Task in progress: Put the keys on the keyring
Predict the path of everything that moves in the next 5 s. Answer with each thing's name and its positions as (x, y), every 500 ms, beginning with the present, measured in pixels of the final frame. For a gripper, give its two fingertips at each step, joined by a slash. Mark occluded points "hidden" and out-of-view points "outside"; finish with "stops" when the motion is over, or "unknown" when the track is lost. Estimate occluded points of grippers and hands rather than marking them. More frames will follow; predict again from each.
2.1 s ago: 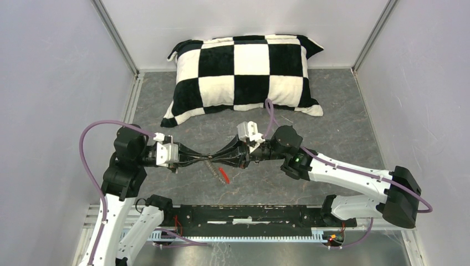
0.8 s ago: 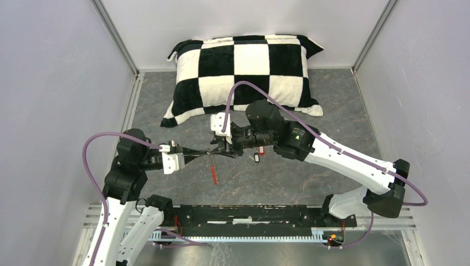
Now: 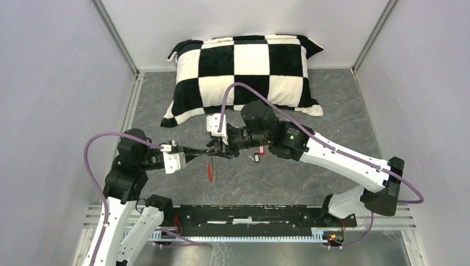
robot's left gripper: (207, 151)/(207, 151) (207, 151)/(207, 151) (207, 151)/(207, 151) (209, 150)/(209, 156) (211, 154)/(211, 161) (211, 155)/(211, 160) (211, 154)/(211, 159) (210, 155)/(210, 155) (207, 156)/(207, 156) (207, 151)/(207, 151) (207, 149)/(207, 149)
robot's right gripper: (207, 153)/(207, 146) (207, 153)/(207, 150) (208, 151)/(208, 151) (217, 155)/(217, 155) (214, 156)/(214, 156) (211, 155)/(211, 155) (211, 156)/(211, 156) (210, 156)/(210, 156) (216, 161)/(216, 154) (217, 161)/(217, 150) (221, 145)/(225, 132)

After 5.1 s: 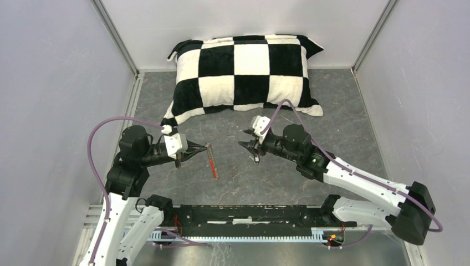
key with black tag: (256, 157) (256, 157) (256, 157) (256, 157) (256, 157) (255, 157) (253, 157) (244, 157) (235, 161) (240, 170) (238, 165)
robot's right gripper: (239, 142)/(244, 131) (260, 156)/(265, 149) (252, 161)/(257, 156) (256, 160)/(261, 157) (255, 161)/(261, 158) (255, 163)/(260, 161) (258, 160)/(258, 160) (252, 157)/(252, 157) (231, 155)/(231, 155) (248, 170)/(248, 170) (240, 156)/(240, 156)

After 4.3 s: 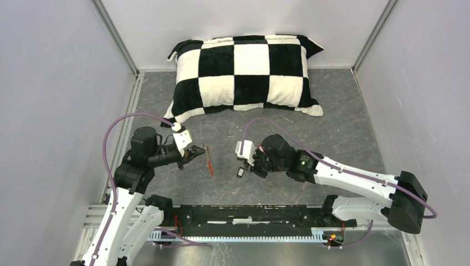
large metal keyring with red sleeve: (209, 161) (209, 162) (209, 163) (209, 164) (210, 165) (211, 166) (214, 171) stops
key with black tag: (241, 171) (239, 166) (237, 162) (237, 162) (236, 161) (234, 161) (224, 159) (219, 164) (216, 165) stops
robot's left gripper: (205, 150)/(205, 150) (205, 151)/(205, 151) (205, 152)/(205, 152) (205, 152)/(205, 152) (205, 153)/(205, 153) (207, 156)/(207, 156) (210, 160)/(210, 160) stops
robot's right gripper: (244, 168)/(244, 168) (233, 160)/(233, 160) (265, 172)/(265, 172) (257, 174)/(257, 174) (252, 172)/(252, 172) (236, 158)/(236, 158) (225, 158)/(225, 158) (219, 162)/(219, 162) (216, 162)/(216, 162) (214, 161)/(214, 161) (212, 159)/(212, 159)

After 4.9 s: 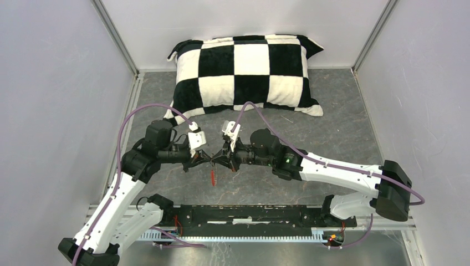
key with black tag: (213, 165) (213, 165) (212, 165) (213, 167) (213, 166) (213, 166) (213, 166) (215, 164) (218, 162) (219, 162) (225, 160)
robot's right gripper: (212, 159)/(212, 159) (214, 157)/(214, 157) (212, 160)/(212, 160) (212, 158)/(212, 158) (213, 158)/(213, 158) (214, 157)/(214, 157) (215, 157)/(215, 157) (217, 157)/(217, 157) (219, 155)/(219, 155) (222, 154)/(222, 154) (226, 154)/(226, 154)

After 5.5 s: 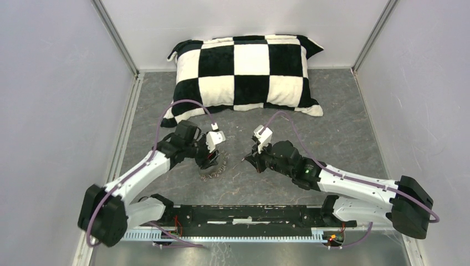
large metal keyring with red sleeve: (213, 165) (212, 165) (212, 165) (212, 165) (214, 163) (231, 144) (232, 145) (224, 162) (220, 164) (222, 163) (224, 158)
key with black tag: (243, 159) (249, 162) (250, 158) (251, 158) (253, 157) (256, 154) (256, 155) (253, 160) (250, 171) stops
robot's left gripper: (213, 152)/(217, 163) (217, 138)/(224, 145) (217, 144)/(222, 149) (219, 149)/(221, 151) (224, 149)/(224, 149) (225, 140)/(225, 140) (222, 152)/(222, 152) (220, 158)/(220, 158) stops
robot's right gripper: (246, 156)/(246, 156) (251, 158)/(251, 158) (253, 154)/(253, 154) (254, 154)/(254, 154) (255, 152)/(255, 152) (259, 150)/(259, 150) (258, 152)/(258, 152) (256, 155)/(256, 155) (252, 168)/(252, 168) (250, 170)/(250, 170) (249, 165)/(249, 165)

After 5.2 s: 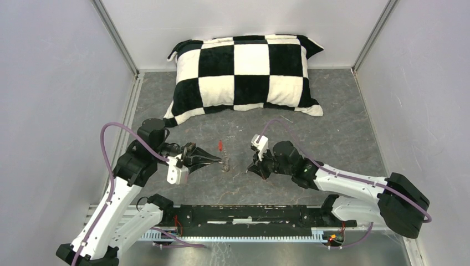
large metal keyring with red sleeve: (224, 157) (228, 168) (225, 169) (228, 157) (228, 155) (225, 158) (225, 159) (225, 160) (225, 162) (226, 164) (226, 166)
robot's left gripper: (220, 161)/(220, 161) (220, 160)/(220, 160) (223, 154)/(223, 154) (224, 150)/(224, 150) (223, 151)/(223, 151) (224, 145)/(223, 153) (223, 142)/(223, 152) (223, 148)/(223, 154) (223, 155)/(223, 155) (224, 159)/(224, 159) (221, 164)/(221, 164)
robot's right gripper: (248, 168)/(248, 168) (247, 159)/(251, 152) (237, 146)/(240, 134) (230, 152)/(230, 143) (225, 153)/(225, 148) (225, 146)/(225, 146) (227, 148)/(227, 148) (226, 152)/(226, 152) (224, 156)/(224, 156) (235, 160)/(235, 154) (244, 161)/(246, 152)

